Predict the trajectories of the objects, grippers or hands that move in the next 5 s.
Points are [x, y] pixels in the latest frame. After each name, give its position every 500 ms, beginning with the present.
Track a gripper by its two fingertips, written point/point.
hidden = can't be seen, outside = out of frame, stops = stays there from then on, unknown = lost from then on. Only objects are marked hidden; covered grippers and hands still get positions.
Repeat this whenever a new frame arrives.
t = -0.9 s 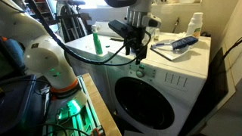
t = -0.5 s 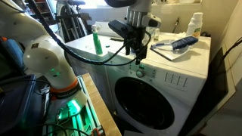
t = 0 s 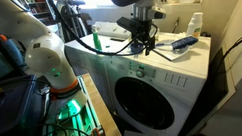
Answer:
dark blue cup: [137, 48] [137, 48] [137, 48] [137, 48] [137, 48] [137, 48] [141, 47] [144, 47] stops
gripper: [147, 55]/[137, 48] [151, 45]/[140, 41] [145, 44]/[134, 41] [144, 46]/[136, 44] [146, 47]/[138, 46] [145, 48]/[139, 47] [142, 48]/[141, 48] [145, 42]/[144, 42] [143, 38]/[141, 38] [140, 38]/[138, 38] [137, 39]/[136, 39]

